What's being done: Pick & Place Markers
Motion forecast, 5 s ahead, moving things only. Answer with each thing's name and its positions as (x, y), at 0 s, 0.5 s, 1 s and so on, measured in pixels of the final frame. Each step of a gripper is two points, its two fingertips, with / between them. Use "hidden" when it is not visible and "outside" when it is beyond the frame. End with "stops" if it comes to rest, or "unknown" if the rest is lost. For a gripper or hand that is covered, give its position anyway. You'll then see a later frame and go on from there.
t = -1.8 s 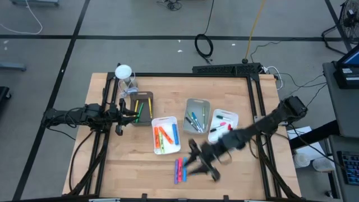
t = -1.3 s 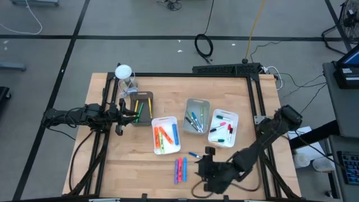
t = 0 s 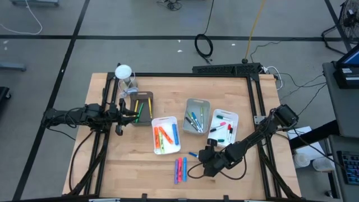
blue and white pen: (200, 158) (200, 158) (200, 158) hidden hidden hidden hidden (183, 163) stops
robot's right gripper: (200, 161)/(201, 154) (198, 165)/(199, 158) (201, 168)/(201, 162) (198, 162)/(199, 156) (200, 159)/(201, 154) (200, 158)/(200, 157) (192, 152)/(192, 152) (186, 139)/(186, 137) (186, 151)/(187, 146) (184, 171)/(183, 165) (186, 175)/(183, 169)

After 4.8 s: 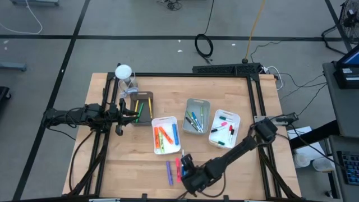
blue and white pen: (183, 163) (182, 162) (181, 161) (182, 161) (187, 163) (191, 164) (197, 164) (202, 165) (207, 165) (212, 165) (217, 164)
blue highlighter: (186, 169) hidden hidden hidden (188, 145) (188, 126) (187, 121) (186, 120) (186, 120) (180, 122) (165, 125)
robot's left gripper: (139, 114)/(139, 117) (139, 114)/(139, 117) (139, 114)/(139, 117) (139, 114)/(139, 117) (133, 110)/(133, 114) (136, 102)/(137, 105) (154, 103)/(155, 108) (183, 117)/(183, 124) (189, 118)/(189, 124) (189, 119)/(189, 122) (168, 118)/(169, 120)
robot's right gripper: (186, 176)/(183, 170) (189, 171)/(186, 166) (193, 168)/(192, 165) (191, 163)/(190, 161) (185, 144)/(185, 142) (186, 126)/(186, 124) (184, 121)/(184, 119) (183, 120)/(183, 118) (183, 120)/(183, 118) (183, 122)/(184, 117) (190, 124)/(191, 113)

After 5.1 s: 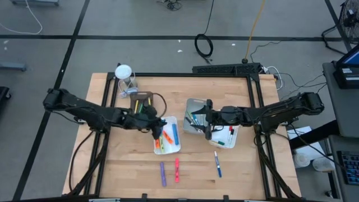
blue and white pen: (218, 164) (223, 163) hidden hidden hidden hidden (223, 164) (206, 162) hidden hidden hidden
blue highlighter: (162, 126) (165, 136) stops
robot's left gripper: (166, 120)/(167, 122) (168, 125)/(172, 131) (176, 118)/(179, 129) (183, 126)/(180, 139) (182, 134)/(178, 146) (183, 133)/(178, 146) (182, 134)/(178, 146) (182, 137)/(177, 149) (168, 145)/(160, 157) (160, 144)/(154, 157) (161, 142)/(155, 155)
robot's right gripper: (190, 123)/(192, 113) (191, 124)/(192, 114) (202, 146)/(201, 136) (223, 165)/(227, 157) (225, 166)/(230, 160) (225, 167)/(229, 162) (226, 165)/(226, 164) (206, 168)/(206, 167) (186, 139)/(186, 138) (196, 115)/(196, 114) (195, 117)/(198, 114)

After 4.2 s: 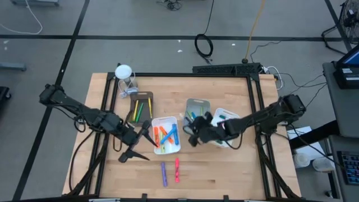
purple highlighter: (164, 175) (164, 175) (164, 175) (164, 175) (164, 175) hidden hidden (165, 175) (164, 175) hidden (166, 153)
robot's left gripper: (159, 147)/(151, 159) (161, 142)/(155, 155) (162, 144)/(156, 156) (161, 183)/(154, 196) (178, 188)/(179, 200) (164, 174)/(173, 178) (158, 171)/(168, 175) (156, 174)/(165, 178) (160, 175)/(162, 176) (161, 177)/(163, 179) (169, 148)/(171, 149)
robot's right gripper: (187, 125)/(187, 125) (196, 114)/(198, 113) (190, 126)/(193, 122) (188, 160)/(187, 154) (201, 147)/(202, 141) (220, 138)/(221, 132) (224, 140)/(224, 134) (222, 143)/(222, 137) stops

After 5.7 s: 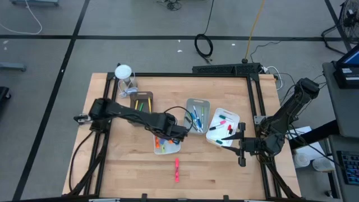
pink highlighter: (177, 170) (177, 170) (177, 170) (177, 170) (177, 170) (177, 169) (176, 169) (173, 155) (169, 141) (168, 134) (170, 134)
robot's left gripper: (163, 132)/(165, 133) (159, 132)/(167, 136) (172, 152)/(178, 159) (175, 169)/(181, 176) (173, 168)/(180, 173) (171, 170)/(176, 173) (173, 173)/(175, 174) (178, 167)/(179, 169) (164, 135)/(166, 136) (163, 129)/(166, 130) (165, 132)/(169, 135)

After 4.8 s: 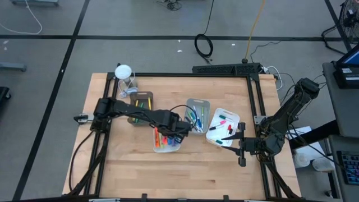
robot's left gripper: (165, 131)/(168, 133) (164, 137)/(170, 141) (167, 127)/(170, 133) (159, 131)/(159, 139) (161, 130)/(160, 137) (142, 119)/(141, 126) (139, 120)/(138, 126) stops
robot's right gripper: (223, 145)/(223, 139) (223, 145)/(223, 139) (223, 145)/(223, 139) (223, 145)/(223, 139) (223, 145)/(223, 139) (236, 133)/(236, 127) (240, 122)/(240, 116) (242, 141)/(240, 136) (239, 135)/(237, 129) (234, 122)/(234, 117) (228, 125)/(227, 120)

